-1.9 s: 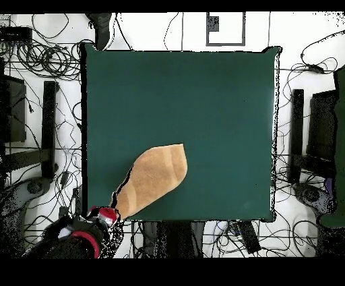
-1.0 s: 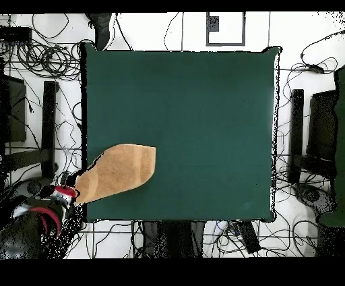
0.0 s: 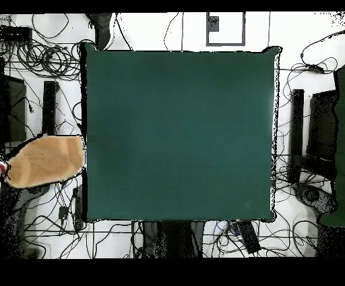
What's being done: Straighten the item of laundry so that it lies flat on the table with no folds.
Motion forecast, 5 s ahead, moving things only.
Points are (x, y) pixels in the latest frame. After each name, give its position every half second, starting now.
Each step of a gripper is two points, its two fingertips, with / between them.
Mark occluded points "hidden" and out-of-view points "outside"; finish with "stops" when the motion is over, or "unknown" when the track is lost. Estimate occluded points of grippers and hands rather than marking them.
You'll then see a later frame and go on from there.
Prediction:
tan towel: (46, 161) (69, 156) (65, 205) (78, 198) (71, 200) (65, 201) (79, 192) (74, 193) (69, 196) (84, 191) (111, 178)
red and black robot gripper: (8, 168)/(9, 174) (39, 174)/(41, 179) (23, 214)/(25, 219) (32, 216)/(35, 221) (35, 219)/(39, 225) (32, 224)/(35, 230) (26, 231)/(28, 236) (20, 238)/(22, 243) (20, 240)/(21, 246) (50, 224)/(51, 230) (77, 208)/(78, 214)

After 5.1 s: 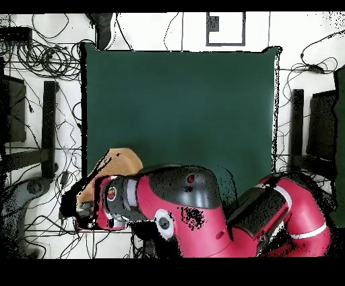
tan towel: (111, 178) (105, 181) (108, 178) (108, 178) (111, 179) (114, 178) (127, 176) (153, 166) (163, 162) (166, 161) (167, 160)
red and black robot gripper: (79, 207)/(80, 213) (83, 205)/(84, 210) (80, 205)/(81, 210) (90, 193)/(91, 199) (105, 184)/(106, 189) (132, 179)/(134, 183) (160, 176)/(161, 181) (185, 175)/(187, 180) (192, 169)/(194, 174) (188, 164)/(191, 168) (184, 157)/(187, 161)

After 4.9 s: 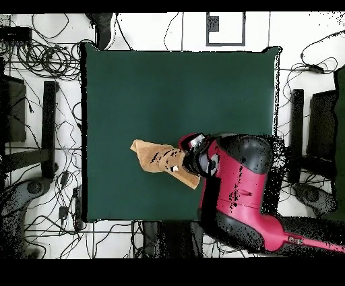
tan towel: (166, 160) (170, 158) (171, 152) (174, 143) (177, 136) (177, 134) (176, 134) (176, 135) (175, 135) stops
red and black robot gripper: (183, 160)/(186, 164) (188, 145)/(192, 148) (190, 127)/(194, 130) (196, 113)/(201, 115) (202, 105)/(207, 106) (200, 103)/(205, 103) (197, 102)/(203, 101) (193, 106)/(198, 105) (186, 107)/(191, 105) (183, 105)/(189, 104) (174, 104)/(180, 102)

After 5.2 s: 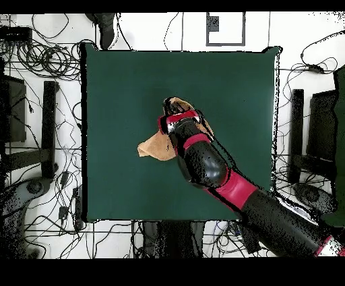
tan towel: (174, 132) (169, 123) (144, 116) (124, 114) (119, 115) (118, 118) (127, 120) (138, 121) (158, 126) (171, 139) (184, 137)
red and black robot gripper: (170, 104)/(176, 102) (148, 100)/(153, 99) (102, 108)/(108, 107) (73, 112)/(79, 111) (68, 116)/(74, 116) (79, 119)/(85, 119) (123, 121)/(129, 121) (152, 132)/(158, 131) (181, 139)/(185, 138) (202, 138)/(206, 136) (212, 135)/(215, 133)

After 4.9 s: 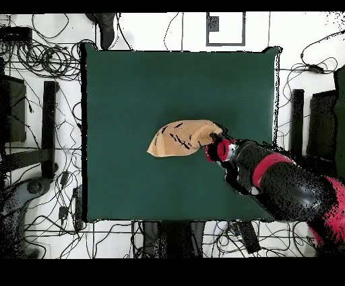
tan towel: (182, 138) (197, 135) (218, 126) (234, 118) (252, 107) (267, 113) (266, 117) (241, 114) (229, 118) (203, 117) (237, 140)
red and black robot gripper: (210, 135)/(214, 133) (224, 131)/(227, 128) (242, 121)/(245, 118) (261, 109)/(264, 106) (285, 100)/(287, 97) (305, 108)/(307, 104) (301, 113)/(305, 109) (276, 113)/(282, 110) (245, 113)/(254, 111) (231, 118)/(240, 116) (260, 141)/(268, 138)

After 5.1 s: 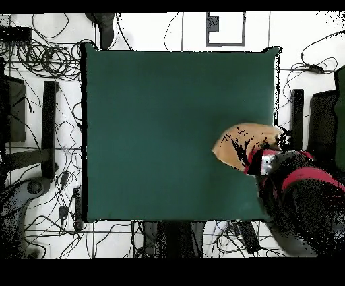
tan towel: (247, 146) (254, 141) (265, 131) (270, 132) (287, 114) (302, 119) (306, 103) (313, 103) (316, 107) (322, 127) (329, 145)
red and black robot gripper: (267, 146)/(276, 143) (295, 141)/(301, 138) (302, 139)/(307, 136) (314, 124)/(319, 120) (334, 114)/(338, 111) outside outside outside outside outside outside

